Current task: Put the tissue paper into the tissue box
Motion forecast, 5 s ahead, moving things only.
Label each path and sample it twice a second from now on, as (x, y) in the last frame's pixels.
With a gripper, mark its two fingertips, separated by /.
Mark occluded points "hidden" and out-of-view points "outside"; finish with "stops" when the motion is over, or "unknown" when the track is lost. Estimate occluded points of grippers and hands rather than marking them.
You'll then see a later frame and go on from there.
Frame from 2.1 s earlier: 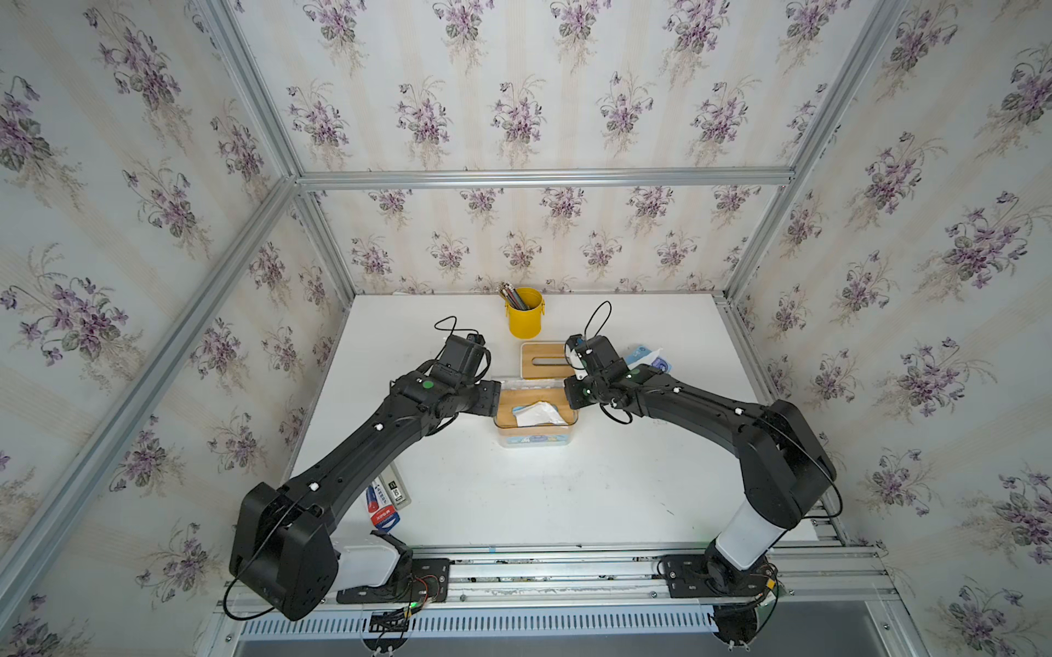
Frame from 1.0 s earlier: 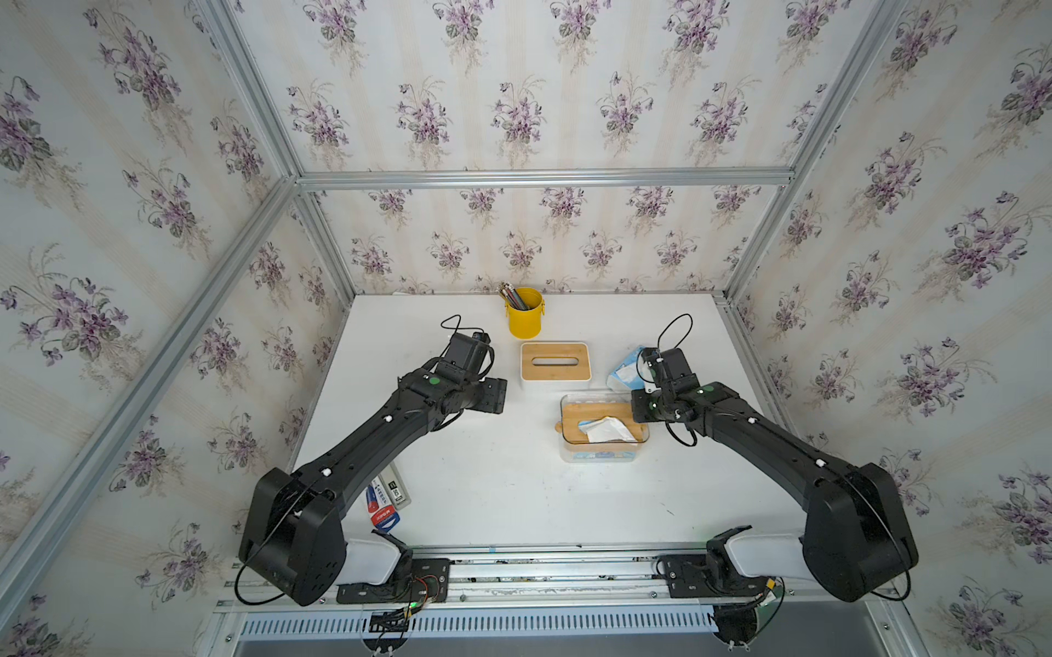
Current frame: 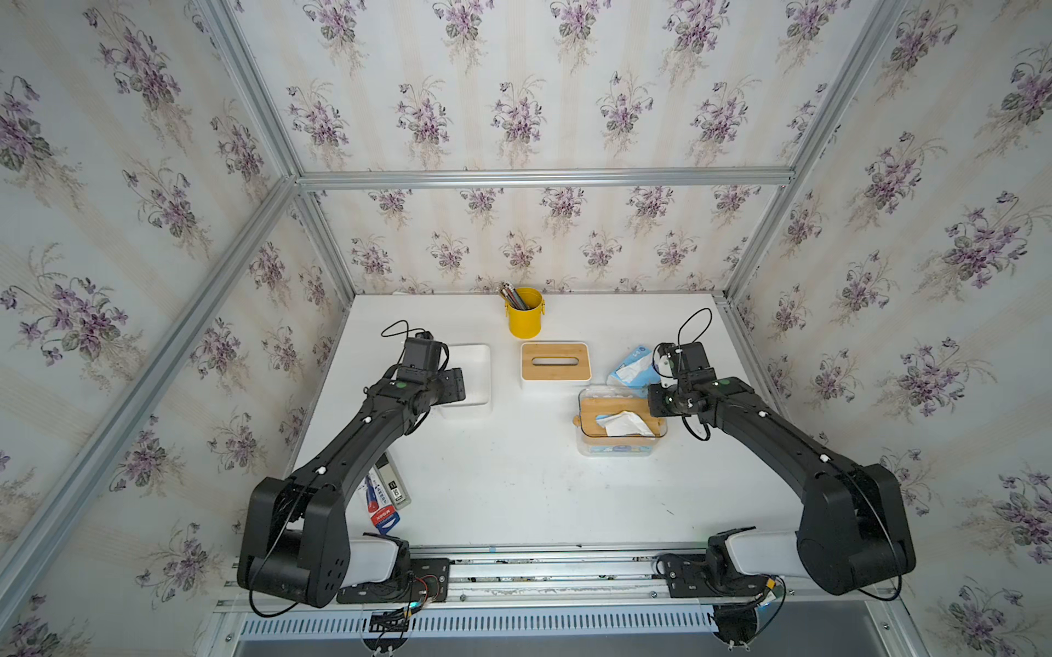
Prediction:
white tissue box base: (465, 376) (465, 376) (465, 376) (468, 405) (477, 424) (495, 423) stops
robot's left gripper: (426, 388)/(459, 383) (419, 374)/(447, 368) (438, 368)/(444, 367) (452, 375)/(454, 376) (483, 404)/(484, 405) (509, 399)/(509, 400) (517, 387)/(519, 399) (509, 357)/(528, 376) (503, 356)/(532, 373) stops
robot's right gripper: (654, 401)/(657, 400) (631, 403)/(642, 402) (629, 387)/(645, 386) (620, 370)/(636, 369) (618, 359)/(636, 358) (625, 352)/(645, 352) (668, 337)/(691, 342) (680, 354)/(703, 357) (658, 359)/(678, 358) (654, 358)/(672, 358) (661, 367)/(666, 368)

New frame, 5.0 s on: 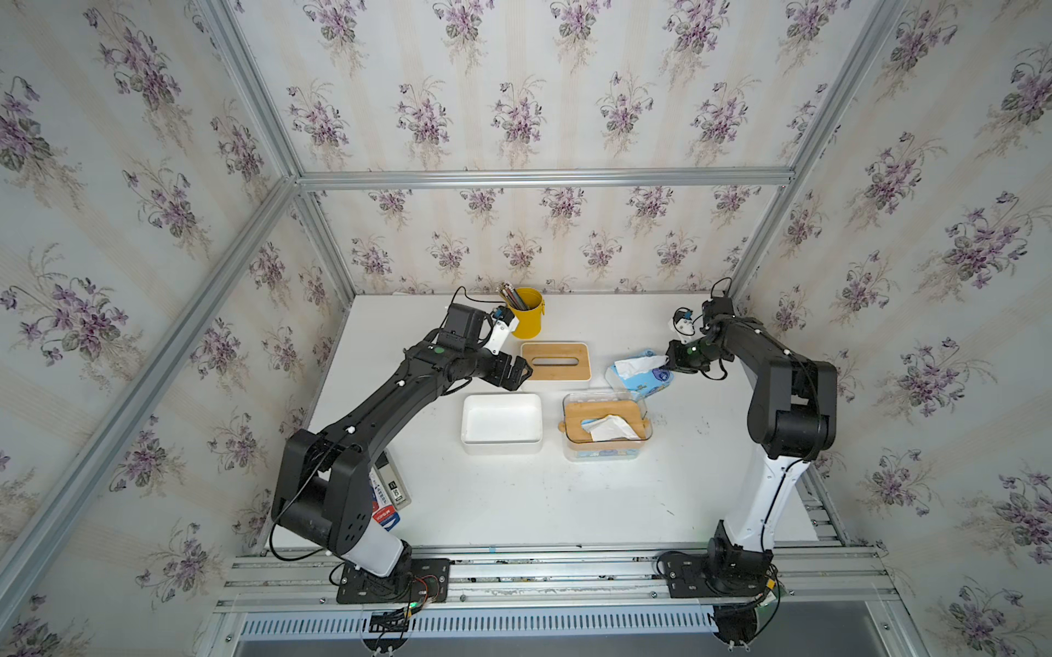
clear tissue box with wooden lid: (605, 425) (605, 425) (605, 425) (605, 425) (605, 425) (605, 425) (605, 425) (605, 425) (605, 425) (602, 427) (586, 436)
robot's left gripper: (499, 358)/(531, 372) (500, 359)/(532, 372) (502, 361)/(533, 373) (502, 363)/(533, 375) (498, 367)/(531, 379) (534, 357)/(559, 363) (532, 359)/(559, 366) (526, 362)/(555, 370) stops
robot's right gripper: (661, 367)/(666, 368) (675, 377)/(680, 380) (668, 382)/(677, 387) (668, 381)/(671, 383) (668, 372)/(669, 372) (666, 367)/(667, 367) (637, 374)/(649, 374) (622, 364)/(637, 359) (624, 376)/(639, 369) (631, 379)/(644, 372) (636, 376)/(638, 375)

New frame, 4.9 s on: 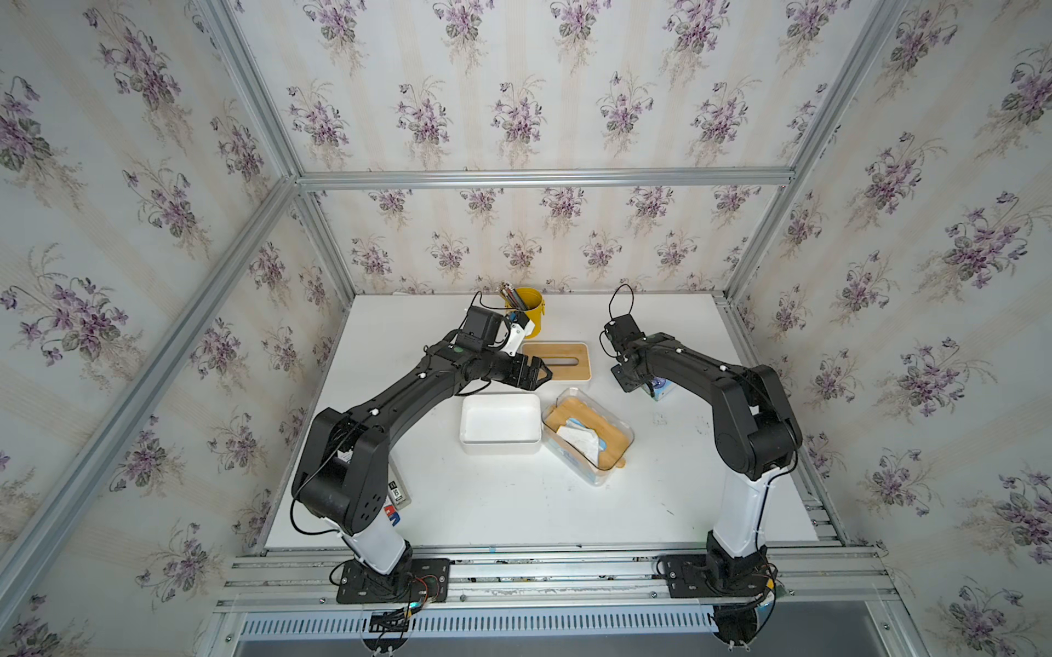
clear tissue box with wooden lid: (587, 435) (584, 439) (584, 439) (583, 433) (581, 424) (580, 419) (582, 419) (590, 420) (606, 431) (615, 434) (615, 434)
blue tissue pack: (644, 376) (646, 376) (648, 374) (648, 374) (649, 374) (650, 375) (650, 371) (647, 350) (635, 323) (610, 321) (536, 349)
robot's left gripper: (522, 367)/(550, 375) (527, 374)/(553, 382) (558, 394)/(571, 403) (568, 391)/(570, 393) (565, 382)/(567, 382) (554, 382)/(556, 383) (554, 382)/(556, 383) (557, 386)/(568, 389) (575, 401)/(590, 403) (548, 386)/(570, 386) (458, 370)/(483, 364)
robot's right gripper: (636, 376)/(639, 375) (638, 375)/(640, 375) (640, 369)/(648, 366) (646, 371)/(655, 367) (638, 373)/(655, 367) (644, 378)/(658, 371) (651, 375)/(653, 374) (653, 349)/(654, 349) (644, 324)/(646, 324) (622, 325)/(623, 324) (551, 351)/(553, 350)

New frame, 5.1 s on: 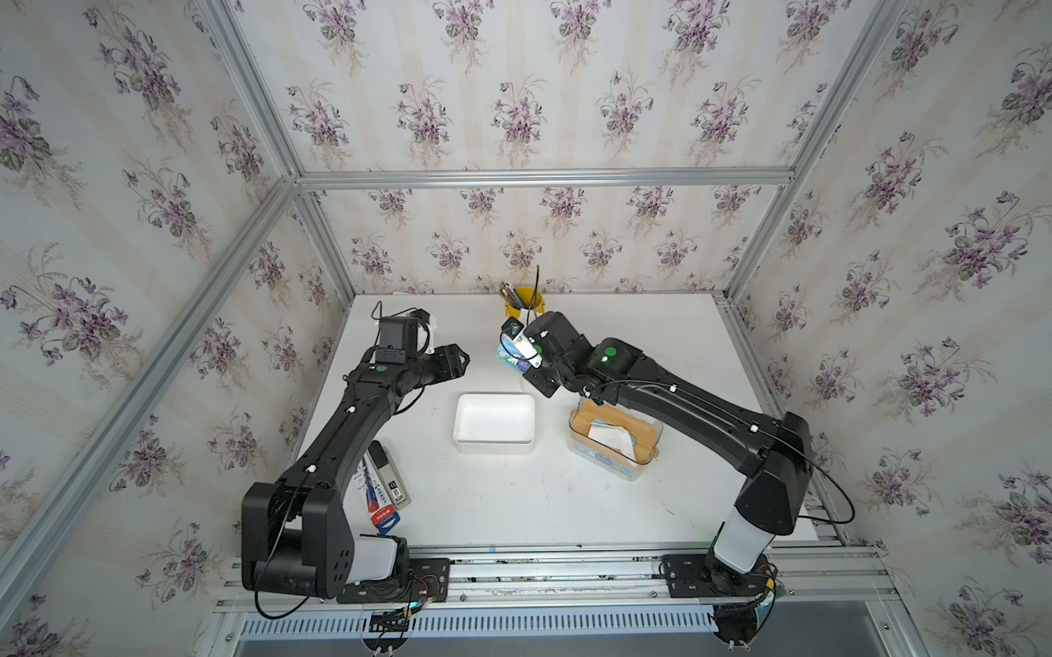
blue tissue pack: (521, 355) (482, 406) (492, 406) (494, 411) stops
robot's left gripper: (443, 366)/(468, 358) (404, 363)/(429, 352) (409, 368)/(433, 356) (417, 375)/(439, 364) (432, 397)/(456, 385) (437, 405)/(462, 393) (447, 406)/(471, 395) (451, 407)/(476, 396) (447, 401)/(473, 390) (441, 396)/(469, 387) (439, 396)/(469, 387)
robot's right gripper: (536, 360)/(537, 359) (499, 403)/(499, 401) (501, 423)/(501, 421) (500, 429)/(502, 421) (508, 431)/(525, 406) (503, 433)/(525, 418) (505, 432)/(527, 417) (498, 433)/(519, 418) (512, 407)/(534, 393) (551, 380)/(568, 359) (551, 381)/(561, 357)

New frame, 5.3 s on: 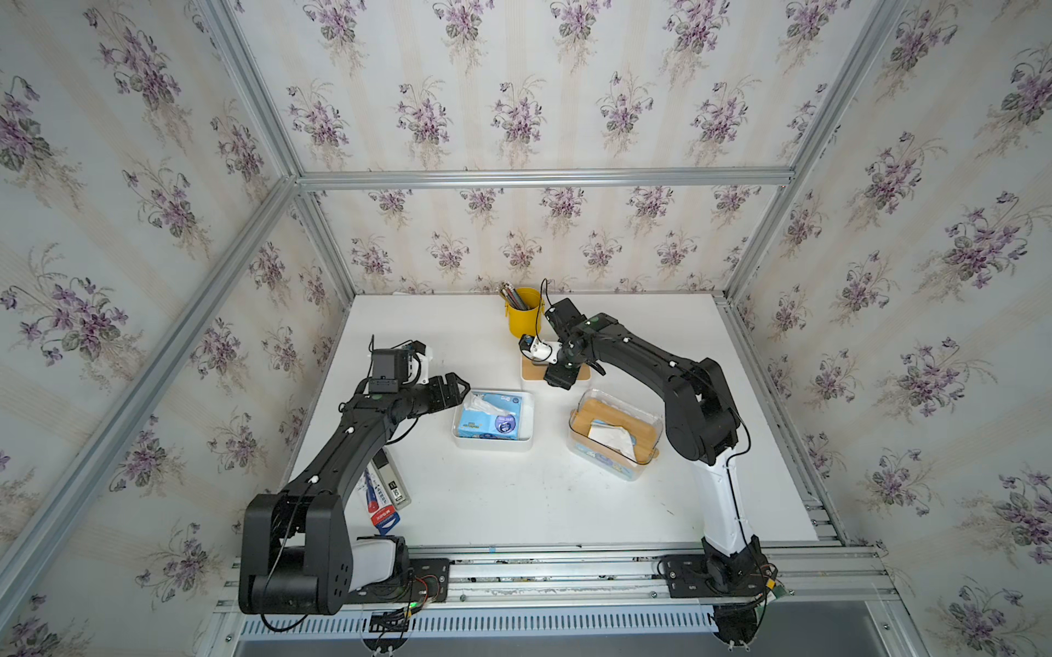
slotted wooden lid with white rim: (556, 361) (556, 361) (554, 361) (539, 342) (510, 361) (487, 381) (483, 393) (490, 406) stops
robot's left gripper: (439, 397)/(469, 387) (439, 397)/(469, 387) (439, 398)/(469, 389) (423, 390)/(457, 378) (387, 382)/(422, 363) (373, 385)/(407, 363) stops
robot's right gripper: (551, 383)/(560, 361) (551, 386)/(557, 366) (550, 380)/(553, 364) (532, 357)/(537, 338) (492, 374)/(498, 354) (478, 394)/(485, 373) (473, 402)/(482, 383) (479, 415)/(487, 395) (479, 417)/(486, 398) (483, 421)/(488, 401) (486, 424)/(490, 404)

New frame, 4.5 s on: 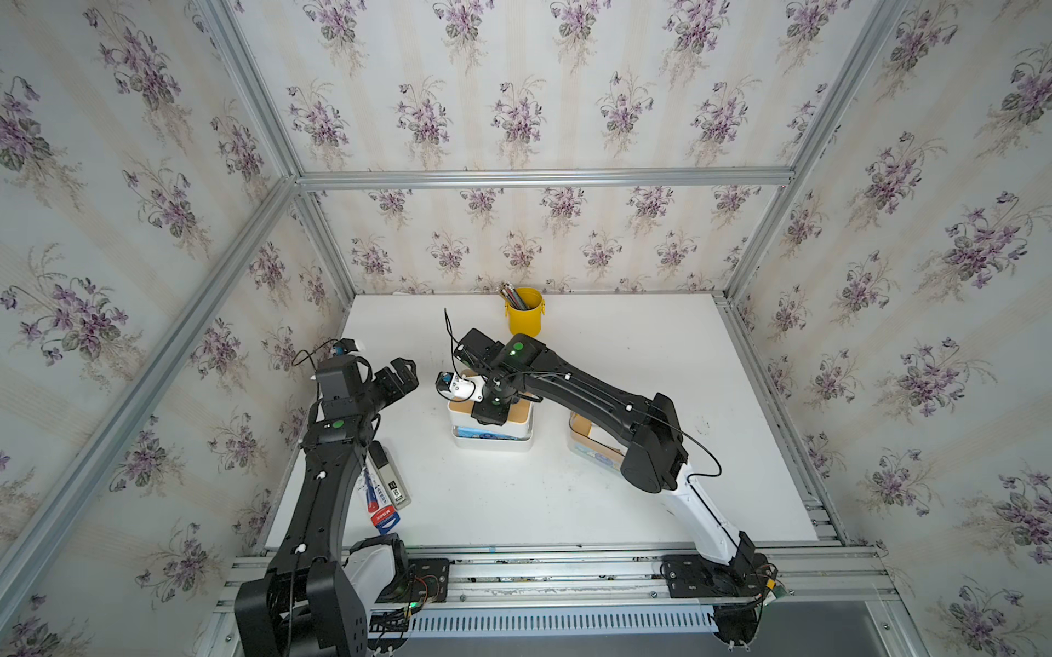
robot's left gripper: (379, 384)/(412, 364) (379, 384)/(413, 364) (379, 383)/(413, 364) (382, 383)/(415, 364) (384, 384)/(416, 365) (388, 385)/(420, 366) (405, 396)/(433, 377) (433, 399)/(454, 386) (453, 401)/(468, 392) stops

